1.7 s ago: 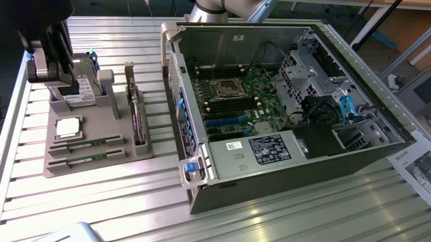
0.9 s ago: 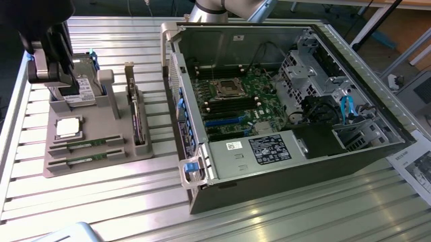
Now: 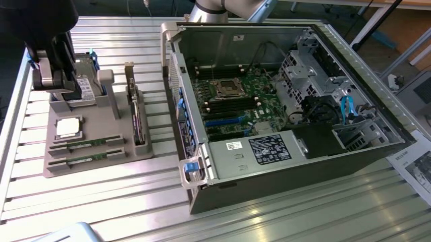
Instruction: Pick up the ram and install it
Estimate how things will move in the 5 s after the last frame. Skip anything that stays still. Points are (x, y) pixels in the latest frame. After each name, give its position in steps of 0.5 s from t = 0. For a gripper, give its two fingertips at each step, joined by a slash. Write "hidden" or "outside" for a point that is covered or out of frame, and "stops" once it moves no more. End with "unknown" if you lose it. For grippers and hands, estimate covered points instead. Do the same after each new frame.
black two-finger gripper: (63, 92)/(73, 98) (66, 97)/(75, 102) (68, 103)/(77, 106) (71, 108)/(78, 109) (73, 112)/(80, 112) (75, 115)/(82, 115) (76, 118)/(83, 117) stops

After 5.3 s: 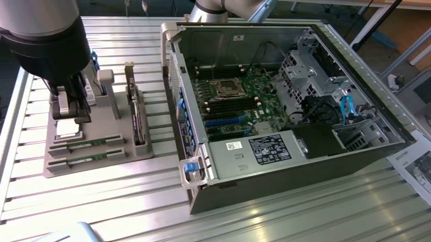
black two-finger gripper: (77, 120)/(84, 121) (79, 124)/(85, 124) (82, 130)/(87, 128) (85, 134)/(89, 131) (86, 138)/(90, 134) (87, 140)/(91, 136) (88, 143)/(92, 138) (90, 145)/(93, 140) (91, 147)/(94, 143) (91, 150)/(95, 145) (92, 152)/(95, 147)

